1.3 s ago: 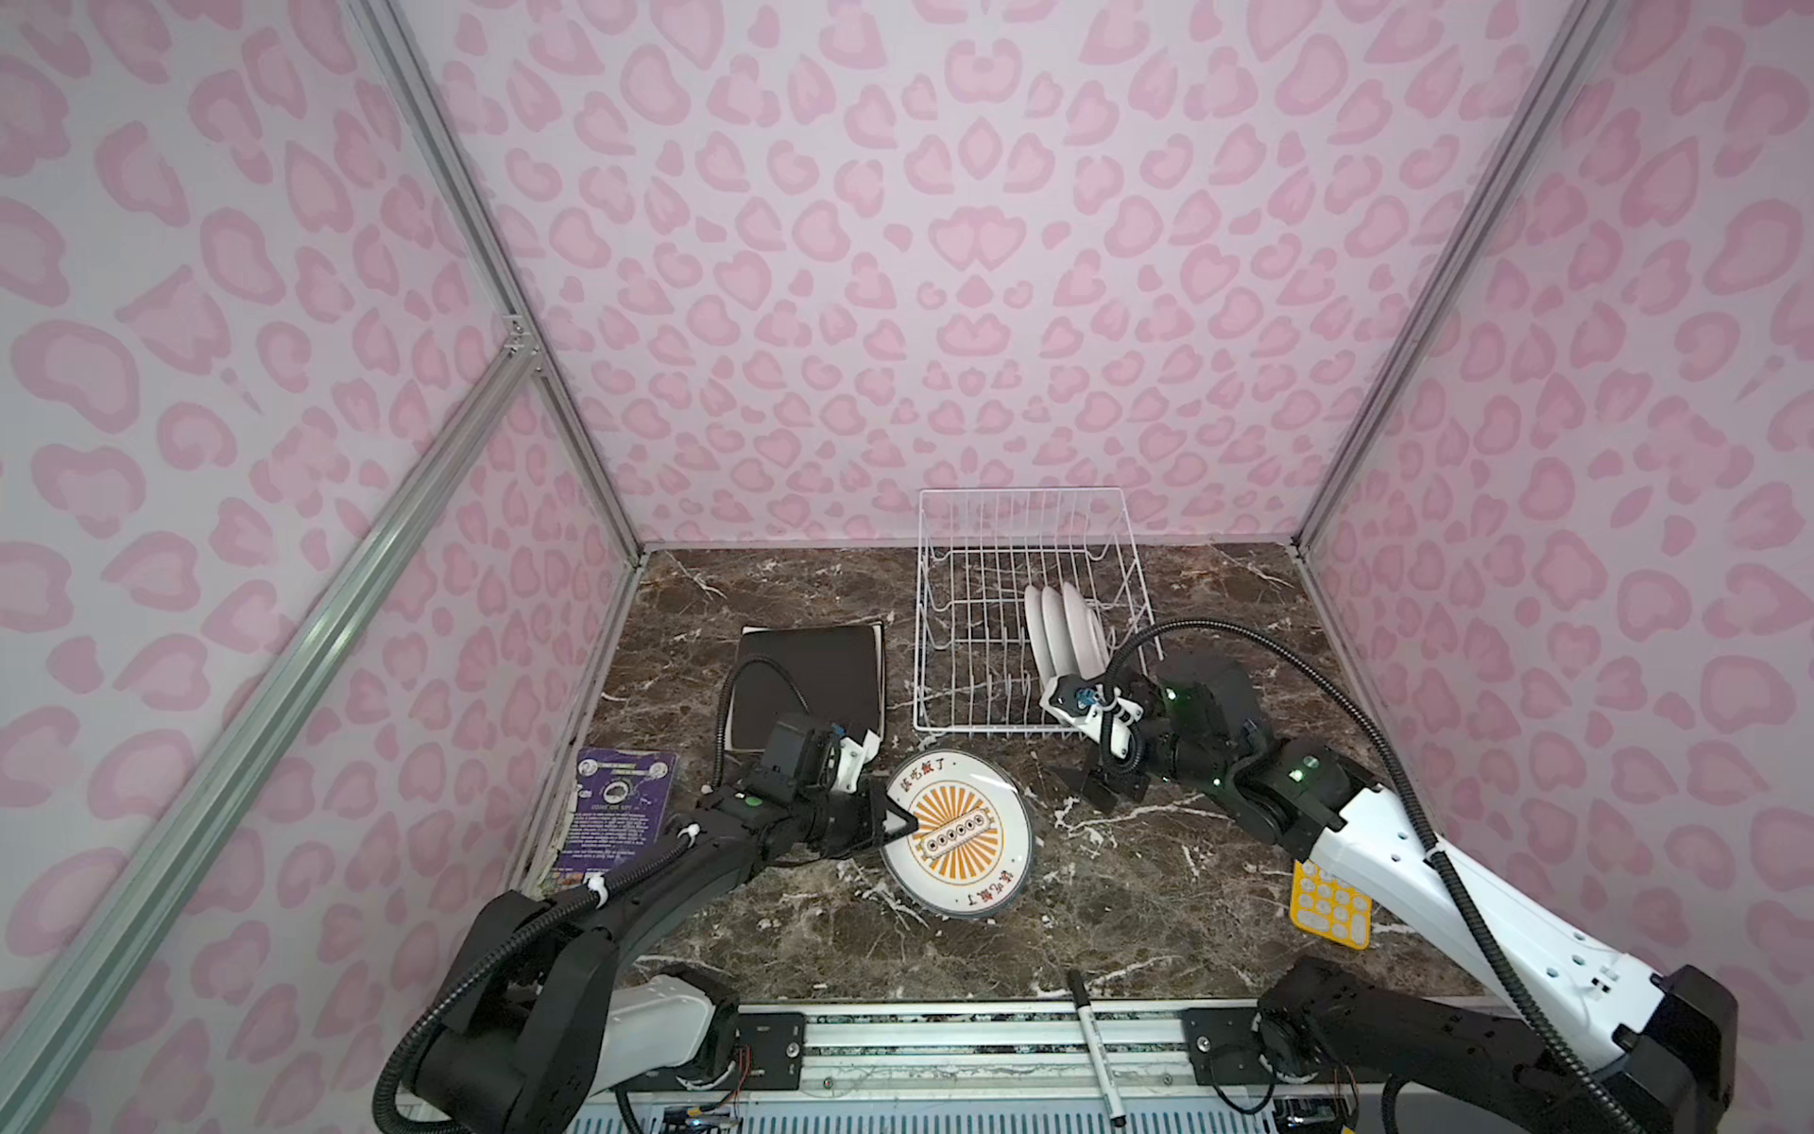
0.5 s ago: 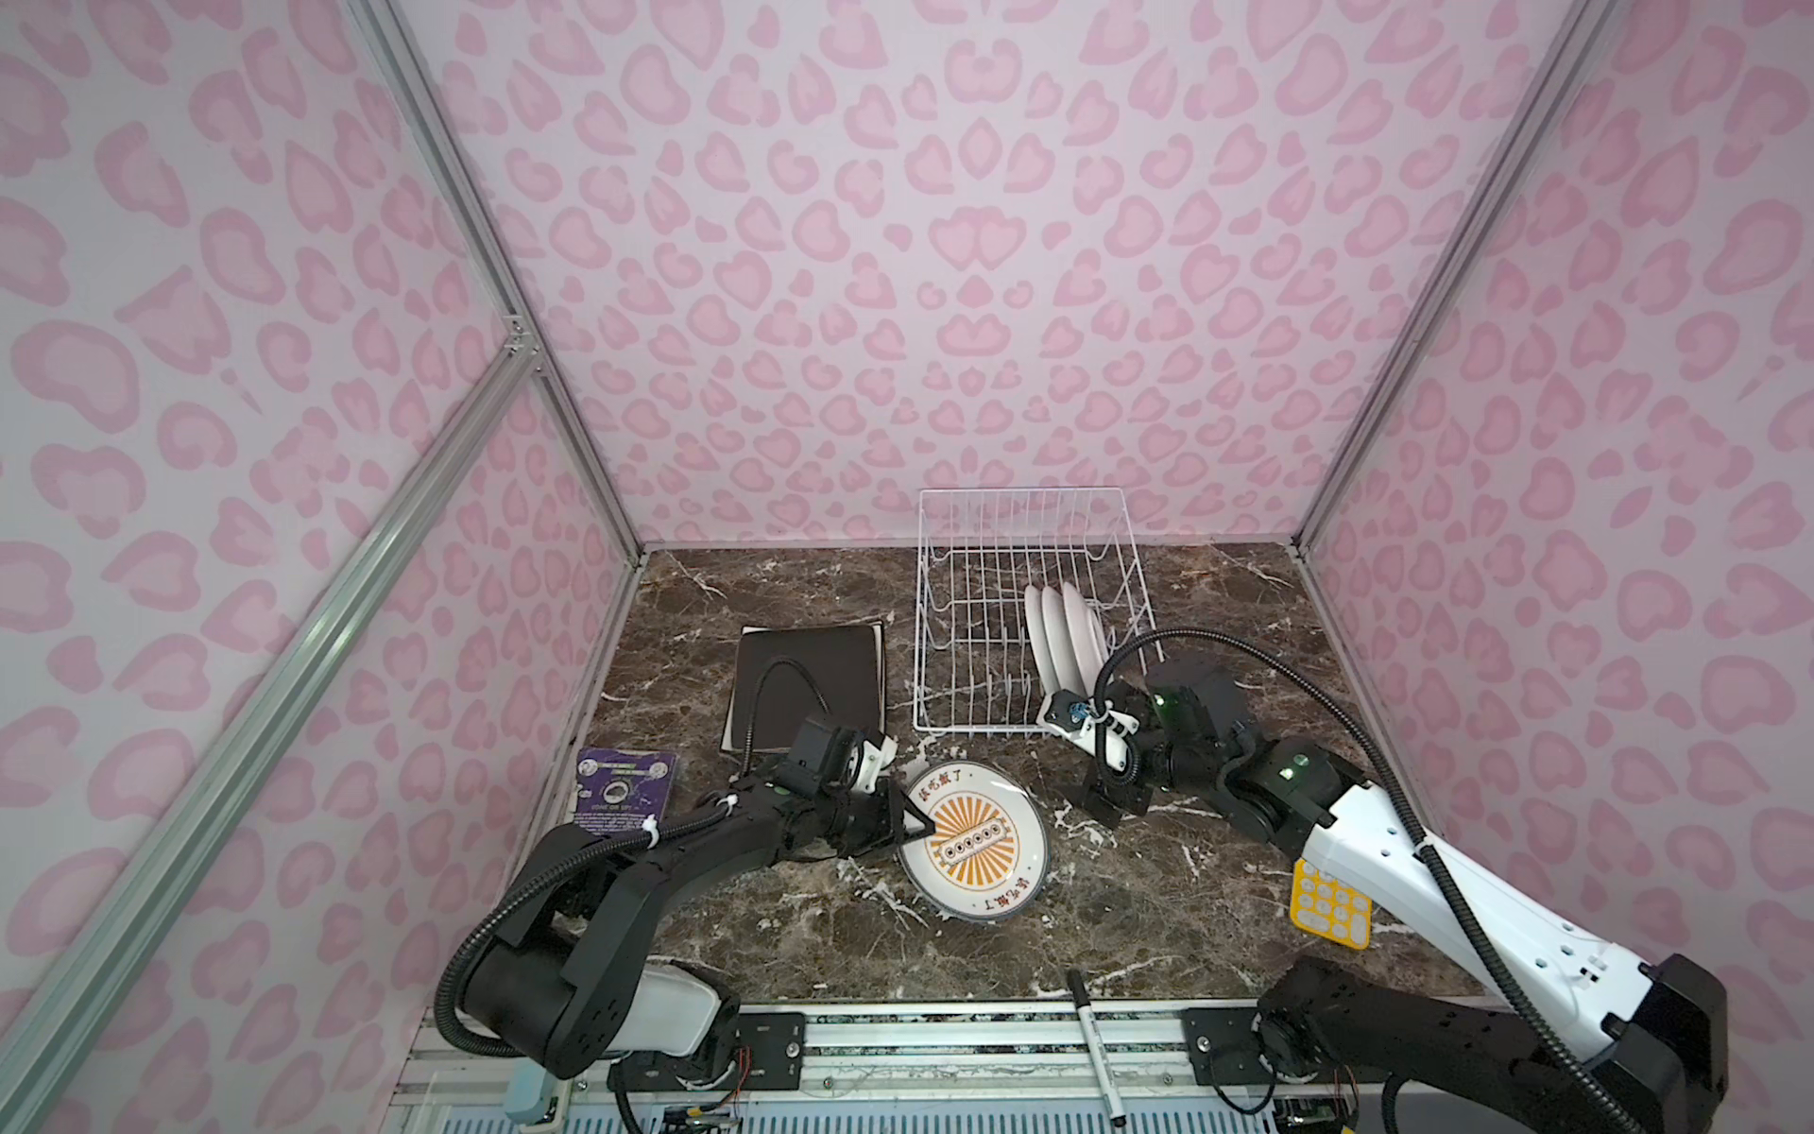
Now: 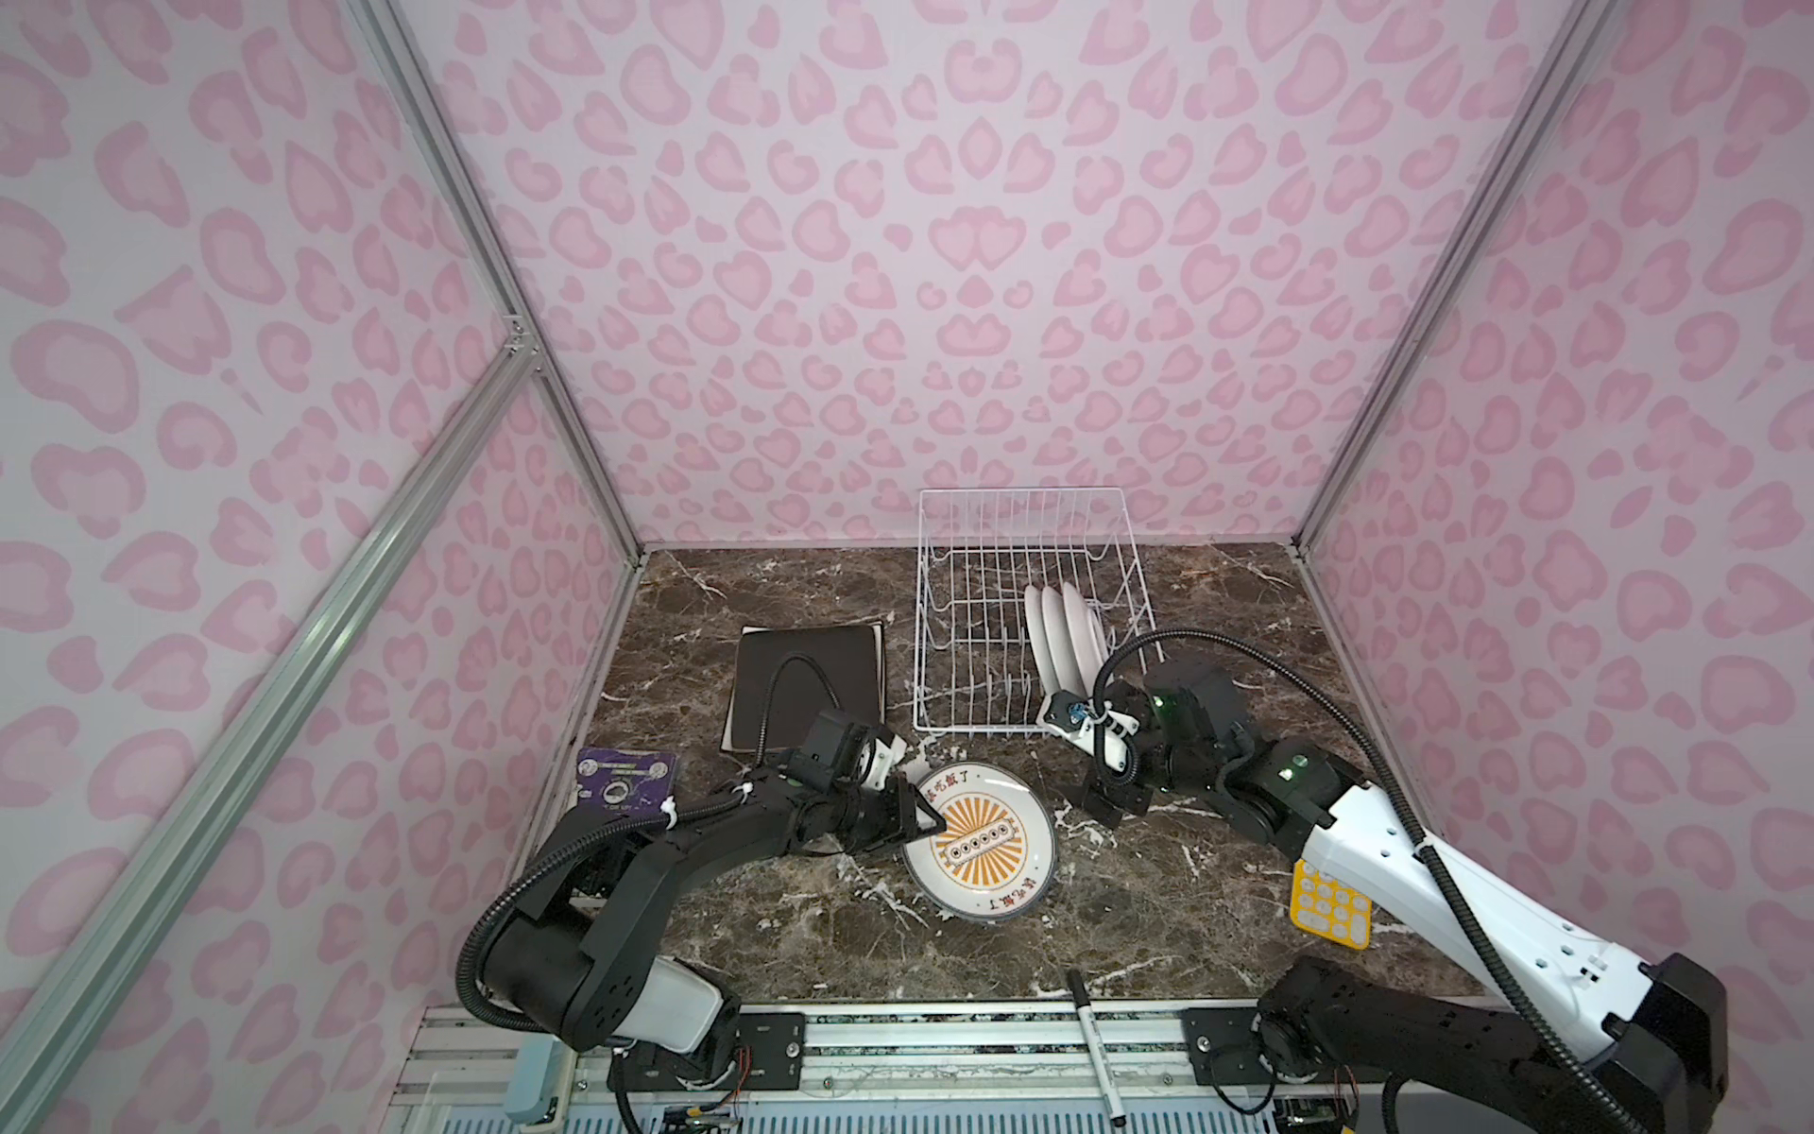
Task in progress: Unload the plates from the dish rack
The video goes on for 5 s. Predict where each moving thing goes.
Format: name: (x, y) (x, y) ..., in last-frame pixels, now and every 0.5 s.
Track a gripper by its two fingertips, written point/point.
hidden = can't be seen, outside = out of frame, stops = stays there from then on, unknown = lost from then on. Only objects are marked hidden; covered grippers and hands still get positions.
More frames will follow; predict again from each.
robot's left gripper: (925, 837)/(945, 828) (923, 838)/(949, 829) (922, 838)/(957, 828) (907, 829)/(951, 819) (902, 778)/(949, 772) (932, 685)/(978, 683) (987, 634)/(1021, 631) (1019, 635)/(1041, 632) (1026, 640)/(1043, 638) (1038, 649)/(1054, 646) (1049, 649)/(1059, 647)
robot's right gripper: (1053, 787)/(1083, 709) (1053, 789)/(1081, 711) (1054, 788)/(1083, 710) (1054, 788)/(1082, 710) (1060, 784)/(1090, 706) (1069, 767)/(1110, 695) (1088, 734)/(1142, 678) (1090, 733)/(1147, 682) stops

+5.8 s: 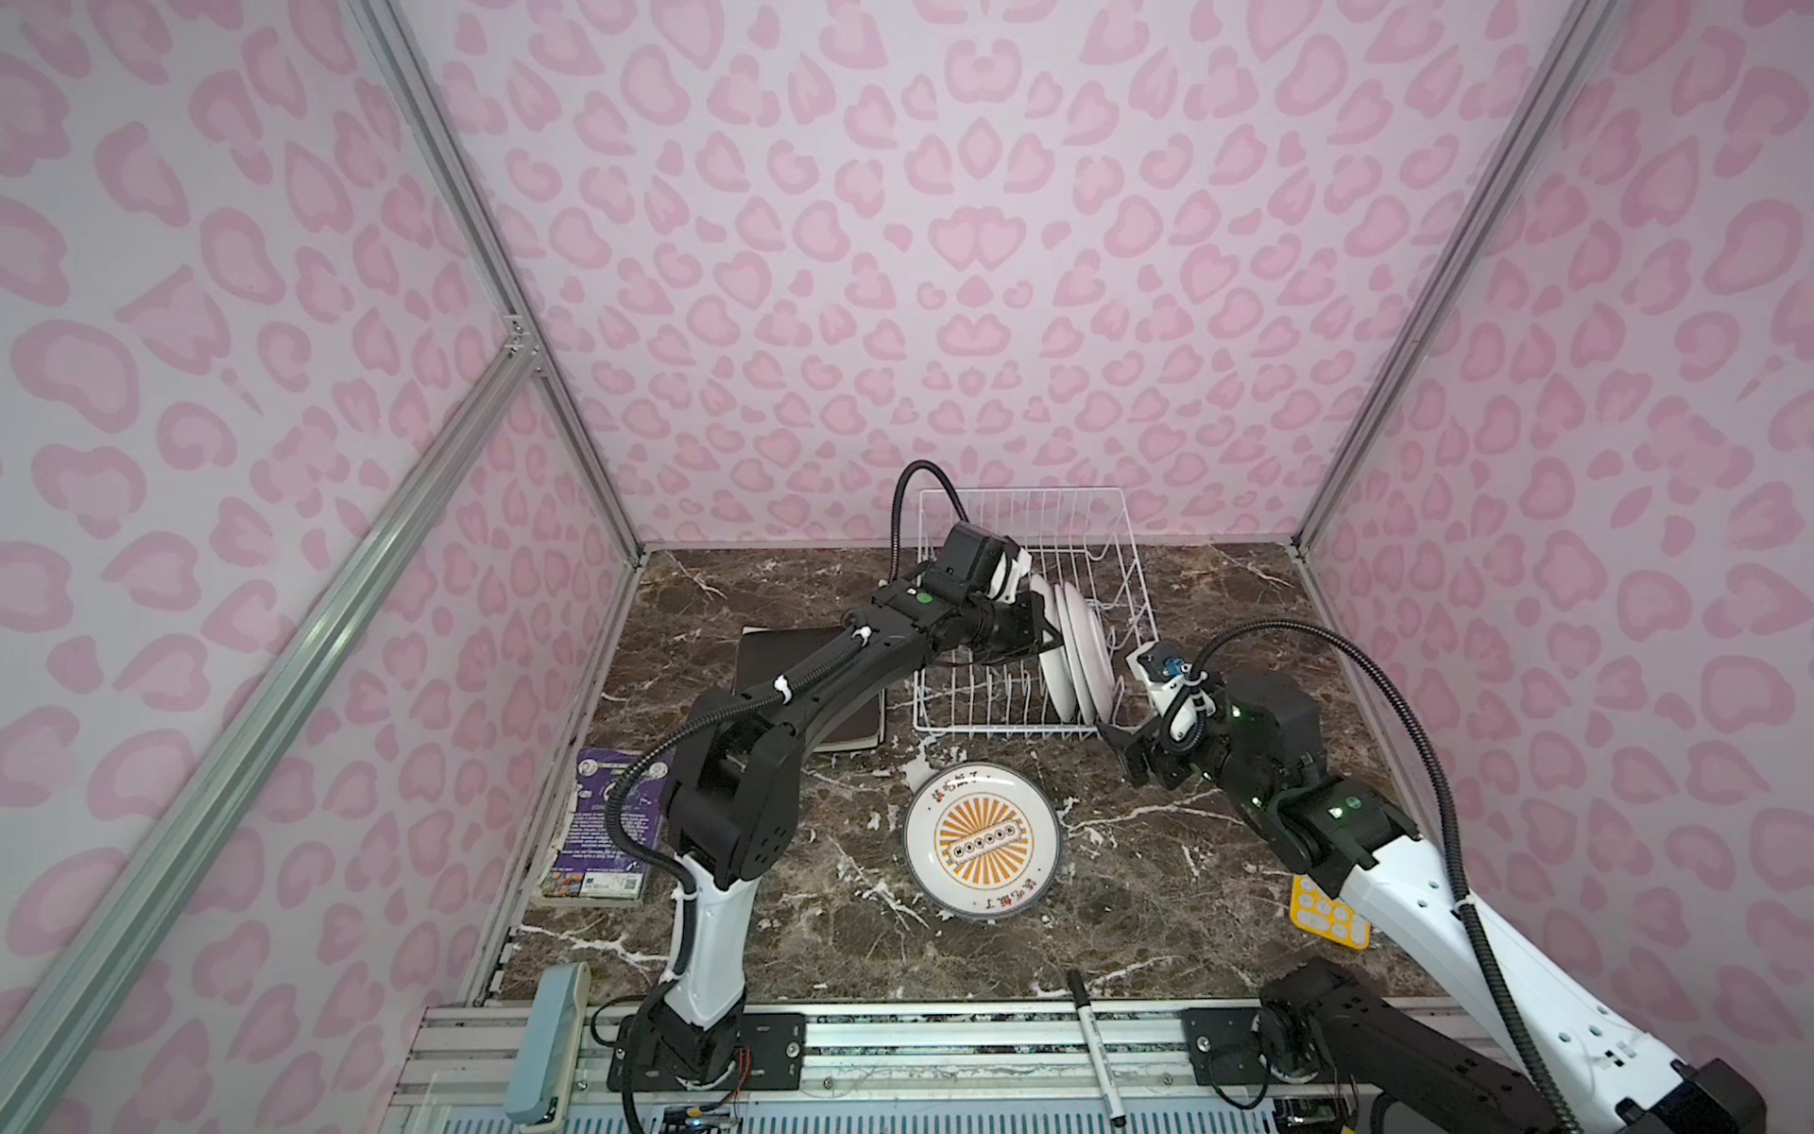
plate with orange sunburst pattern: (1052, 646) (1049, 635) (1046, 624) (1032, 615) (1020, 607) (1006, 601) (976, 575) (941, 560) (948, 575) (968, 601) (986, 620)
robot's left gripper: (1059, 642)/(1062, 641) (1061, 629)/(1064, 628) (1052, 620)/(1056, 619) (1037, 613)/(1041, 612) (1028, 607)/(1031, 606) (1014, 605)/(1017, 604) (984, 585)/(987, 584) (944, 580)/(948, 581) (943, 620)/(946, 624) (954, 655)/(956, 659) (971, 675)/(972, 679)
robot's right gripper: (1100, 726)/(1161, 678) (1101, 721)/(1163, 673) (1104, 712)/(1168, 665) (1105, 713)/(1170, 666) (1105, 711)/(1170, 666) (1102, 708)/(1168, 665) (1100, 698)/(1167, 657) (1094, 663)/(1162, 637) (1083, 601)/(1142, 600) (1070, 571)/(1112, 580) (1041, 598)/(1069, 606)

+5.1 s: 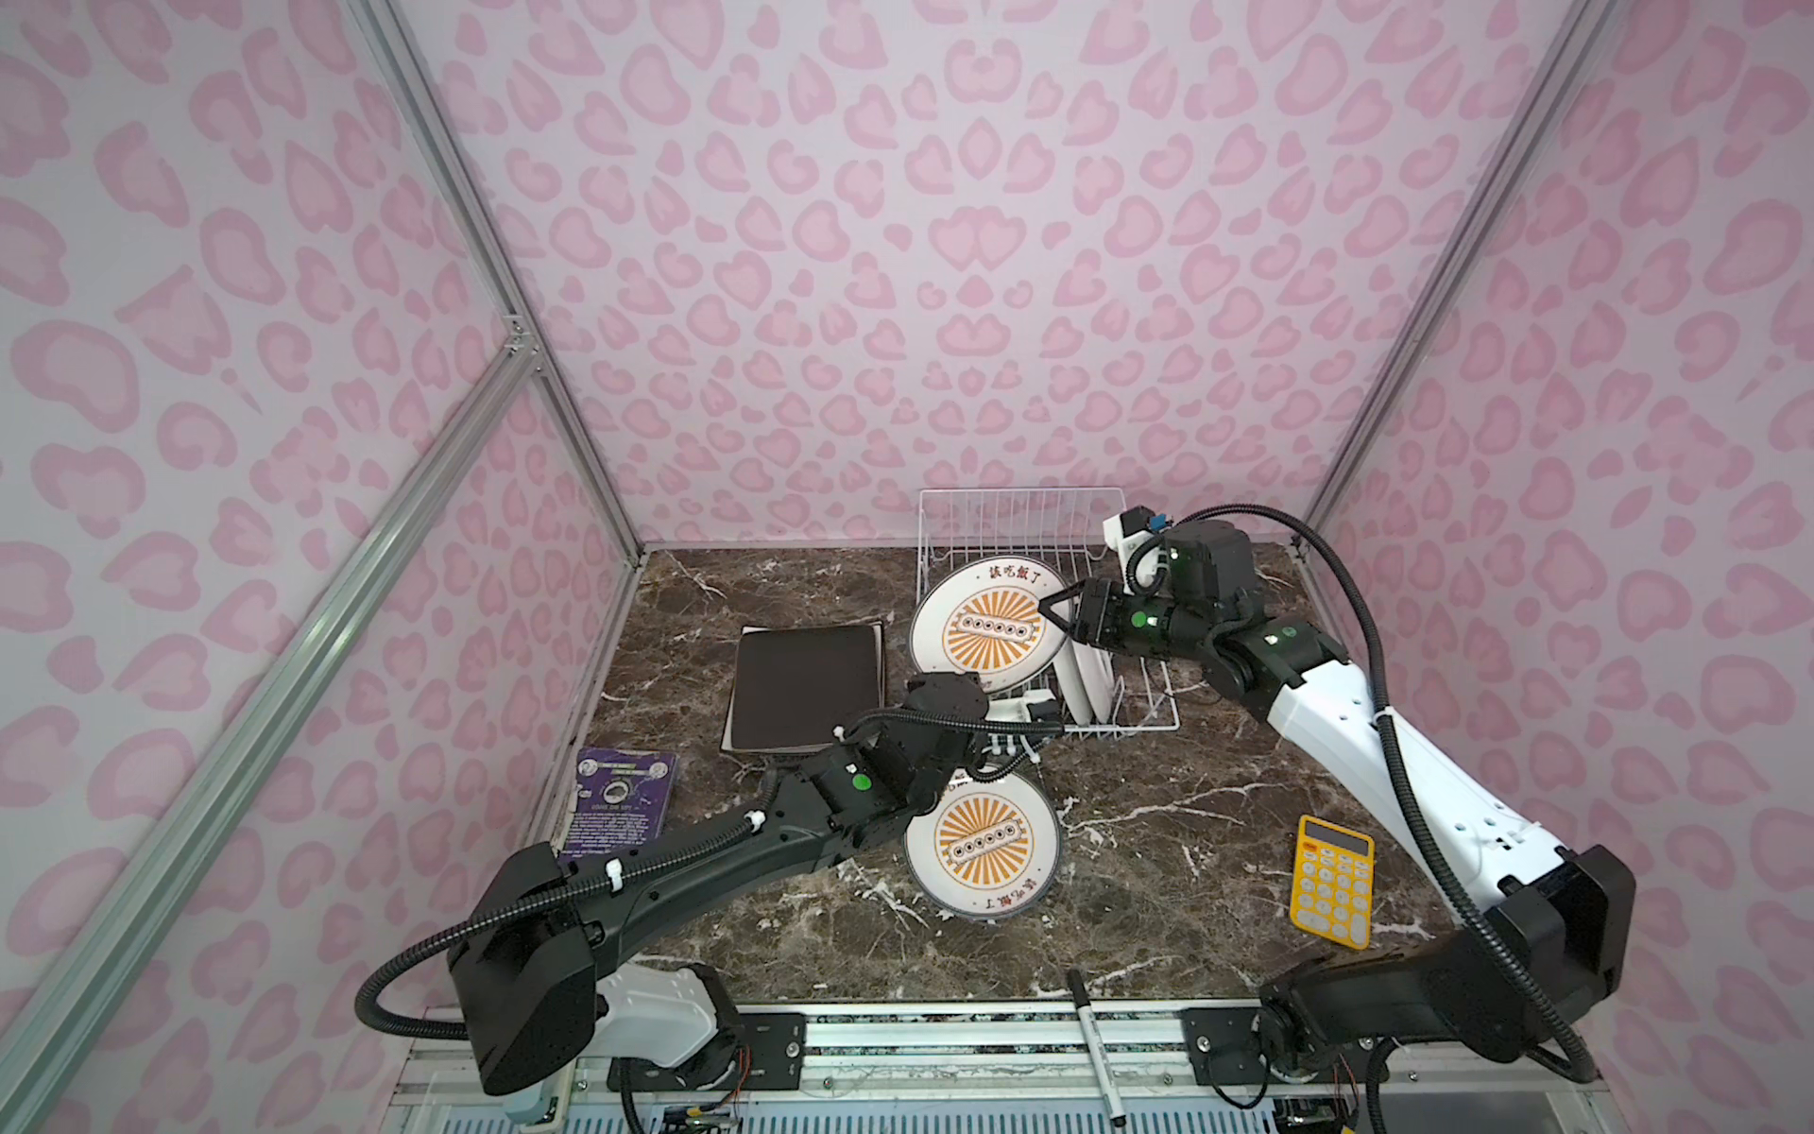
plate with orange sunburst pattern: (989, 624) (989, 624) (998, 624) (1066, 601) (1069, 604) (1053, 606) (1044, 606) (1039, 599) (1037, 595) (1029, 592) (1000, 607)
robot's left gripper: (973, 674)/(973, 678) (972, 675)/(972, 679) (968, 652)/(974, 691) (961, 629)/(987, 682) (909, 566)/(973, 600) (926, 593)/(973, 583) (985, 622)/(1008, 607) (998, 623)/(1005, 617) (1001, 616)/(1004, 613) (993, 607)/(996, 605) (961, 623)/(965, 620)
robot's right gripper: (1041, 605)/(1066, 613) (1044, 620)/(1053, 623) (1056, 621)/(1059, 622) (1123, 611)/(1125, 613) (1126, 614)/(1128, 617) (1108, 610)/(1109, 613) (1103, 615)/(1105, 617) (1094, 608)/(1095, 610) (1089, 607)/(1096, 615) (1105, 597)/(1150, 613) (1086, 663)/(1144, 629)

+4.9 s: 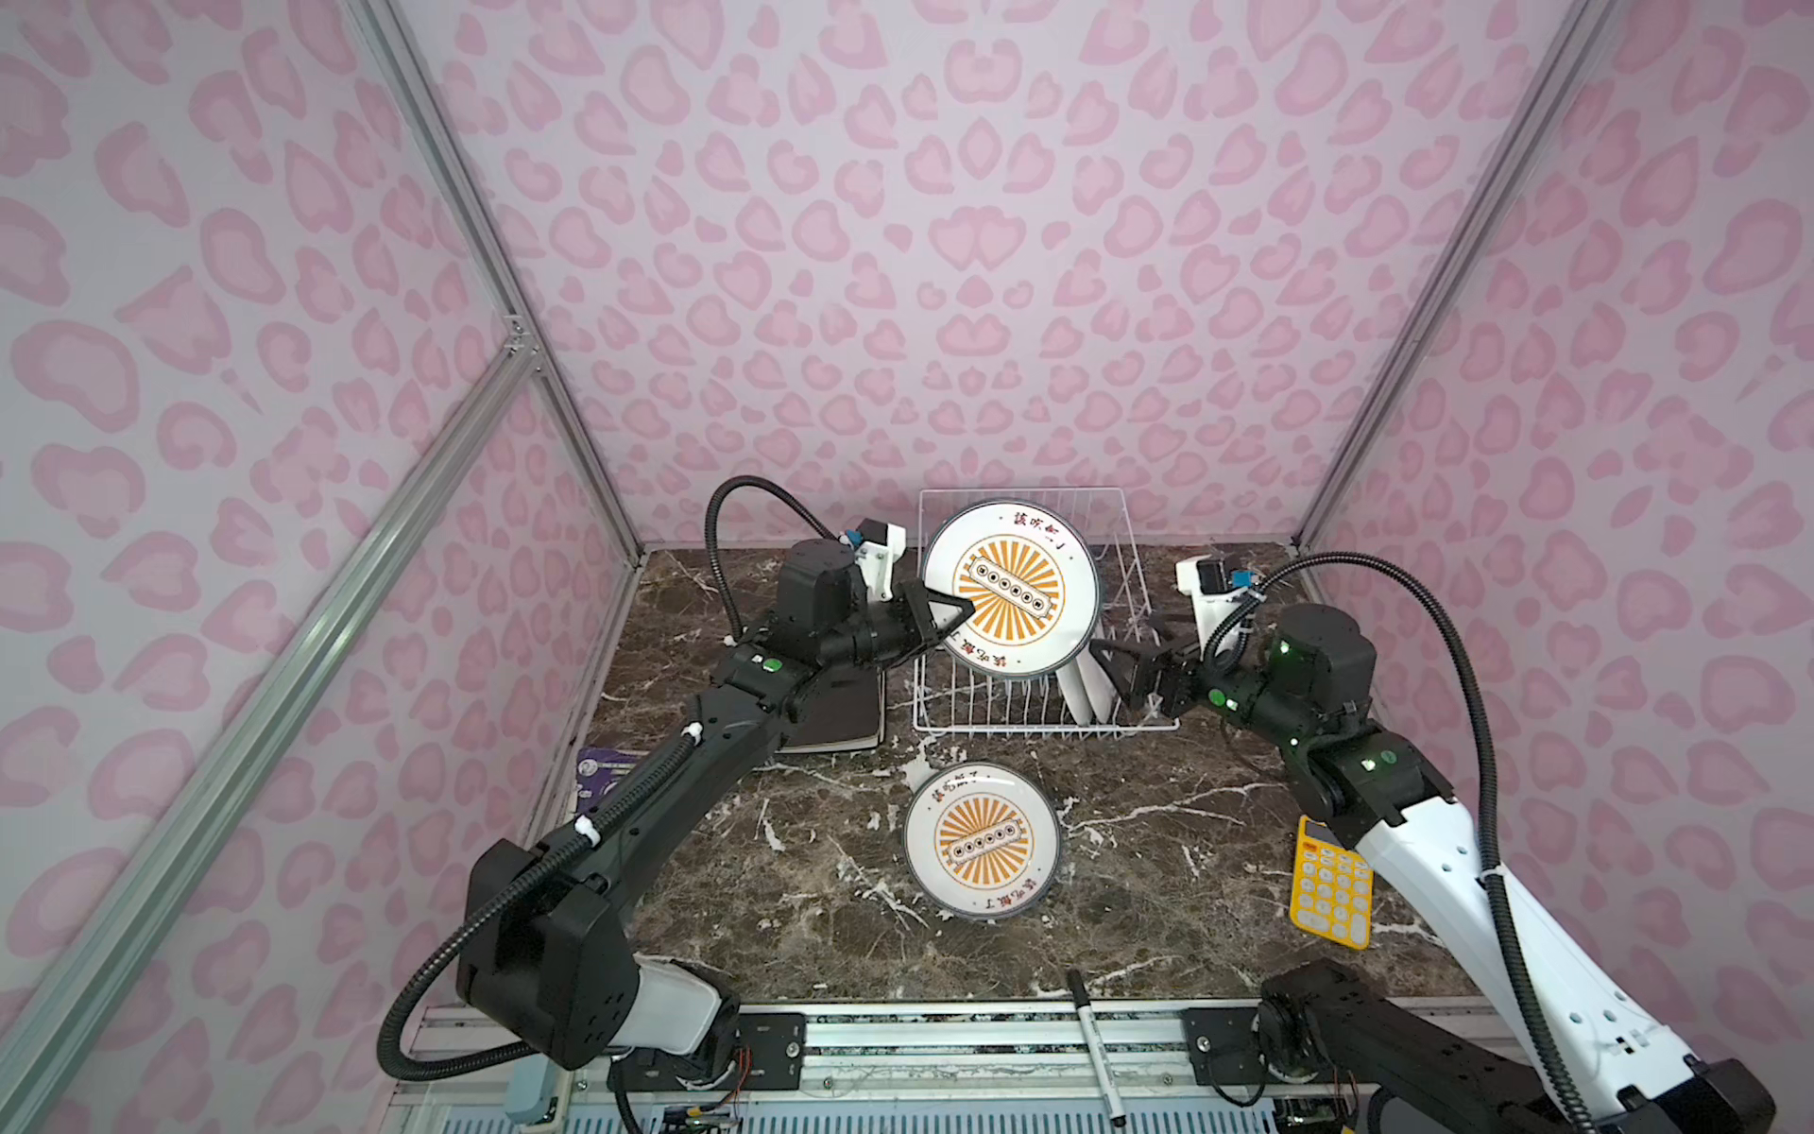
plate with orange sunburst pattern: (1009, 590) (964, 677) (946, 748) (928, 819) (937, 833) (953, 833) (967, 834) (968, 835) stops
robot's left gripper: (969, 611)/(973, 609) (922, 697)/(925, 695) (888, 783)/(892, 781) (878, 846)/(882, 845) (899, 835)/(904, 834) (920, 839)/(924, 837) (925, 844)/(930, 841) (916, 842)/(941, 831) (900, 839)/(938, 824) stops
robot's right gripper: (1093, 644)/(1149, 619) (1085, 704)/(1143, 652) (1071, 747)/(1115, 679) (1053, 781)/(1086, 706) (1058, 780)/(1095, 706) stops

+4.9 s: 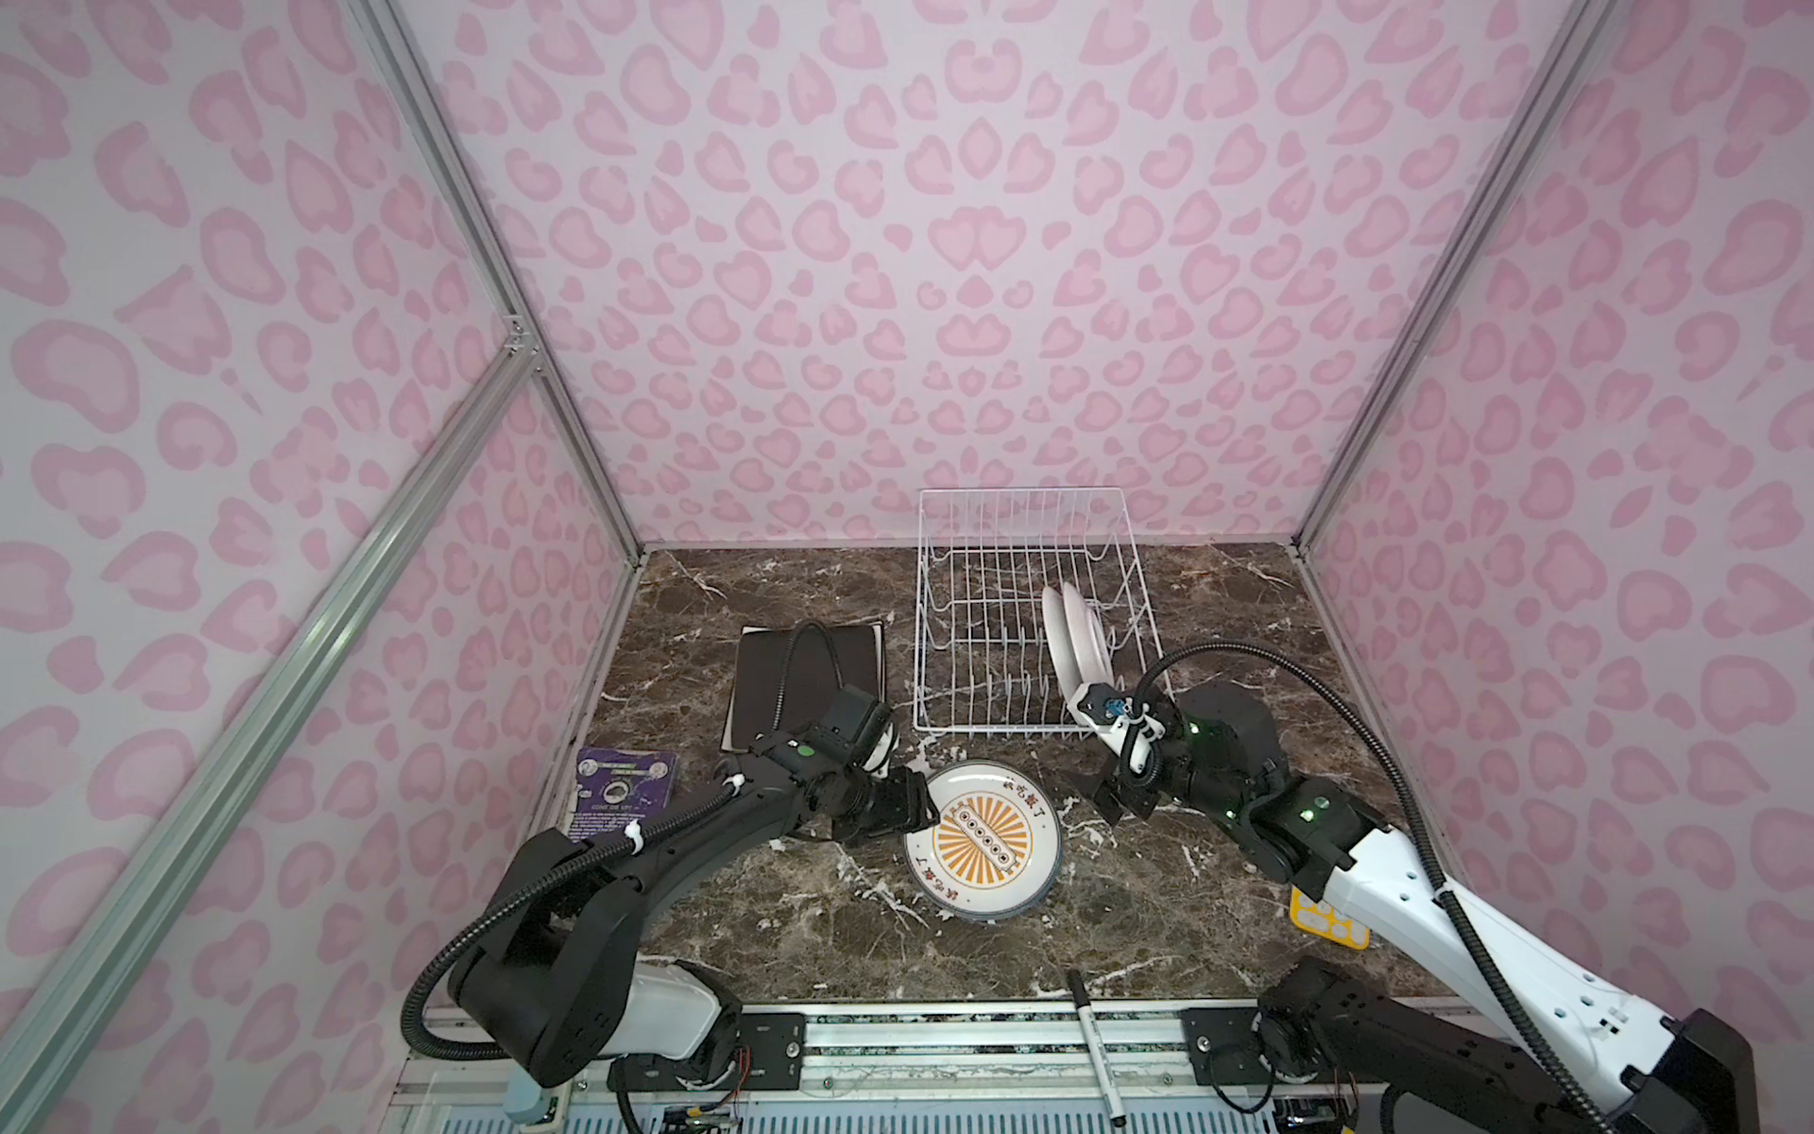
robot's left gripper: (895, 831)/(937, 820) (883, 780)/(928, 773) (899, 686)/(945, 686) (995, 636)/(1034, 635) (1035, 647)/(1058, 646) (1051, 647)/(1063, 645) (1068, 641)/(1072, 640) (1072, 642)/(1075, 641) (1085, 646)/(1088, 645) (1088, 635)/(1091, 634) (1086, 630)/(1089, 629)
robot's right gripper: (1059, 771)/(1103, 703) (1062, 769)/(1107, 701) (1074, 718)/(1136, 665) (1102, 697)/(1172, 660) (1112, 701)/(1182, 668) stops

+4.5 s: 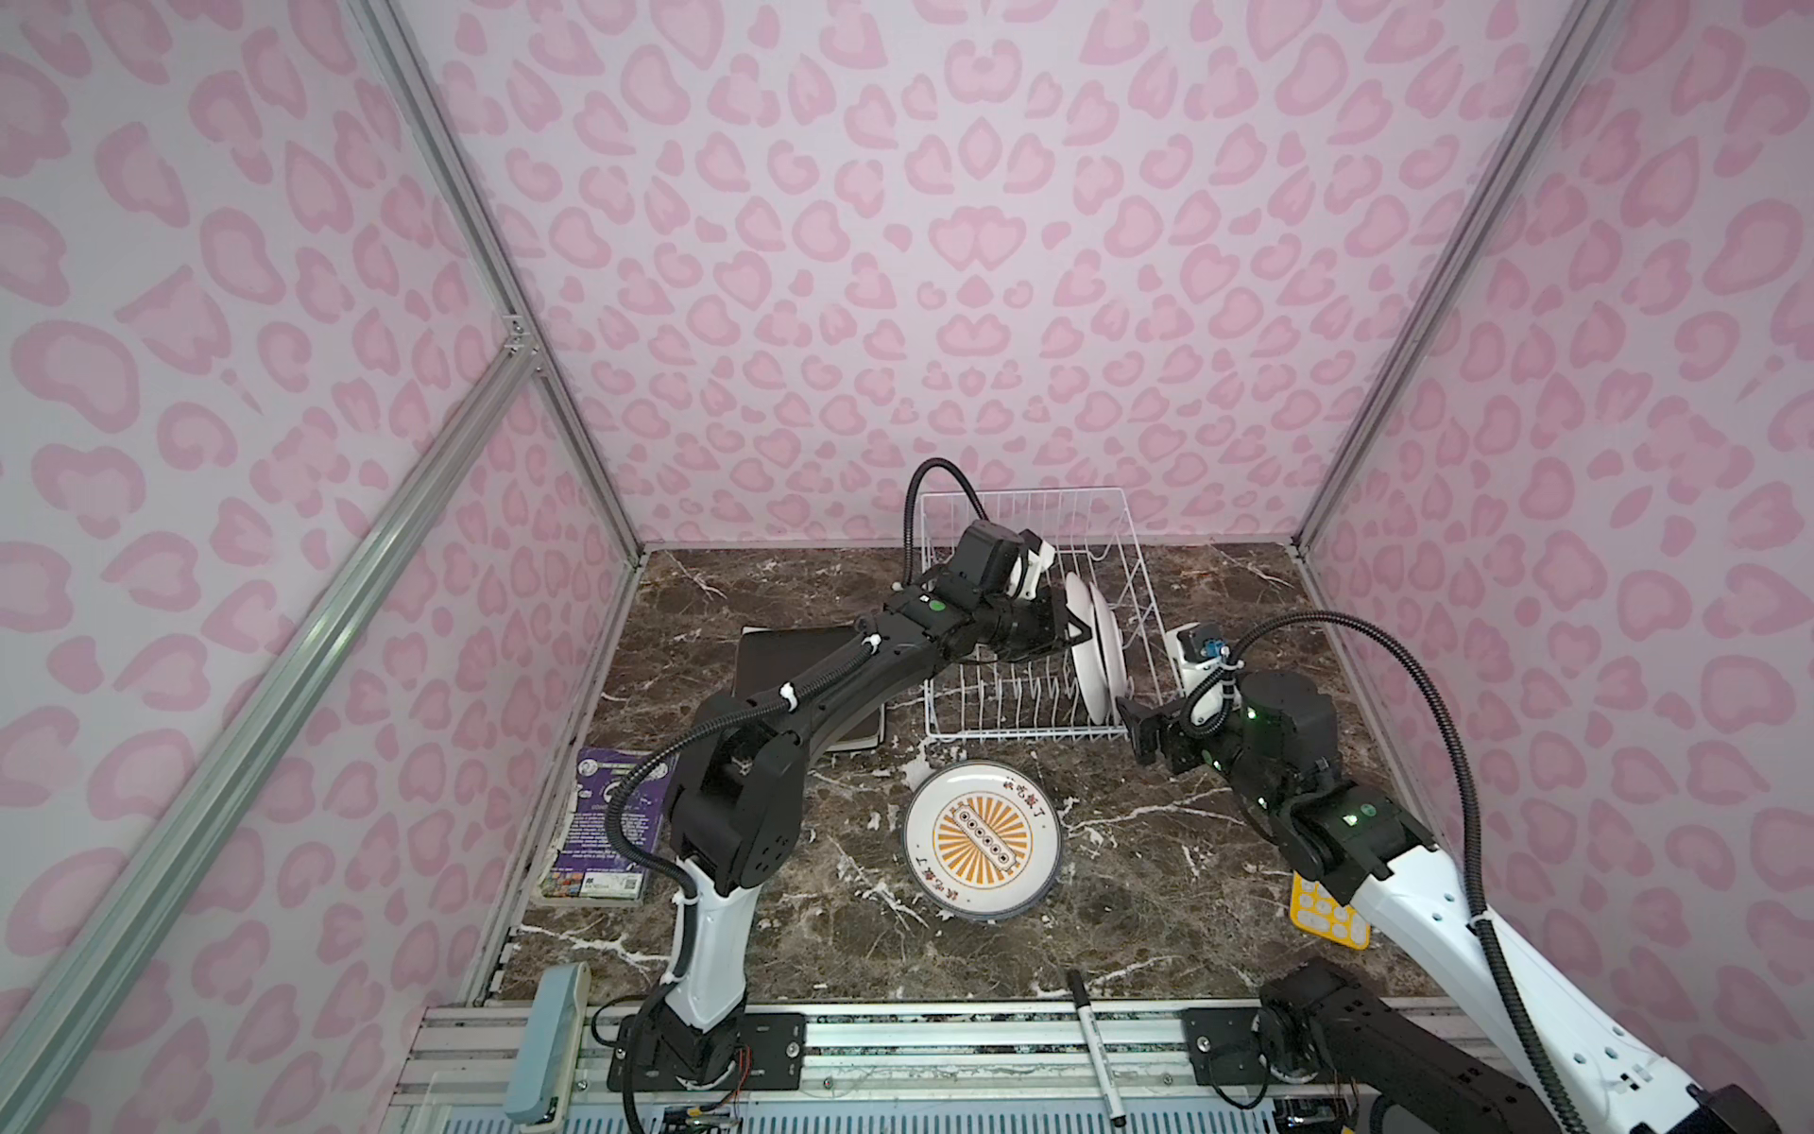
white plate with black emblem: (1085, 646) (1078, 637) (1070, 628) (1052, 619) (1031, 610) (1012, 601) (999, 603) (1006, 624) (1016, 636) stops
robot's left gripper: (1088, 635)/(1091, 634) (1086, 630)/(1089, 629) (1072, 616)/(1075, 615) (1054, 619)/(1057, 618) (1029, 608)/(1032, 608) (1004, 607)/(1007, 609) (989, 656)/(992, 659) (998, 686)/(1000, 690) (1004, 696)/(1005, 700) stops
robot's right gripper: (1119, 700)/(1192, 672) (1122, 695)/(1196, 667) (1124, 693)/(1198, 665) (1128, 693)/(1204, 667) (1139, 677)/(1217, 658) (1139, 649)/(1214, 643) (1113, 620)/(1177, 625) (1103, 606)/(1160, 610) (1092, 621)/(1141, 627) (1080, 635)/(1111, 640) (1082, 640)/(1102, 643)

